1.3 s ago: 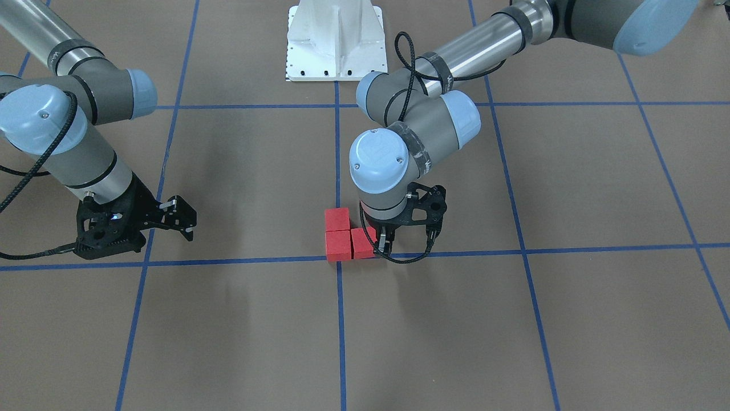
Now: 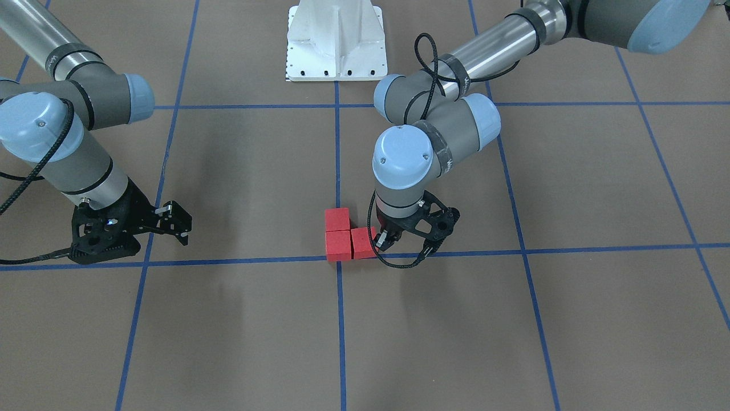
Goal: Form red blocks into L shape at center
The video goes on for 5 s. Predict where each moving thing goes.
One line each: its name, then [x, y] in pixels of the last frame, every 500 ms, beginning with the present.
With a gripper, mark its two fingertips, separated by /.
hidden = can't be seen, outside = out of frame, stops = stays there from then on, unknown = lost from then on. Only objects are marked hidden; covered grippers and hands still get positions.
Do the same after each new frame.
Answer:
robot's left gripper: [395, 238]/[395, 238] [399, 232]/[399, 232] [394, 233]/[394, 233] [396, 235]/[396, 235] [389, 240]/[389, 240] [374, 240]/[374, 240] [375, 243]/[375, 243] [383, 248]/[383, 248] [390, 245]/[390, 245] [435, 250]/[425, 259] [594, 219]/[553, 229]
robot's right gripper: [184, 243]/[136, 252] [181, 245]/[132, 255] [178, 246]/[130, 256] [178, 247]/[130, 256] [177, 247]/[128, 257] [173, 248]/[124, 257] [173, 248]/[124, 257] [172, 249]/[123, 258] [168, 248]/[119, 257] [141, 253]/[90, 259] [63, 264]/[6, 271]

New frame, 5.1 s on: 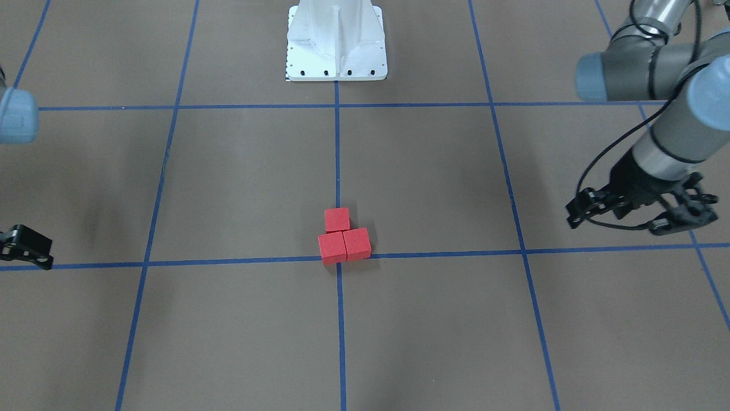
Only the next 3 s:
robot's left gripper: [612, 217]/[570, 225] outside outside outside outside outside outside
robot's right gripper: [50, 265]/outside outside outside outside outside stops

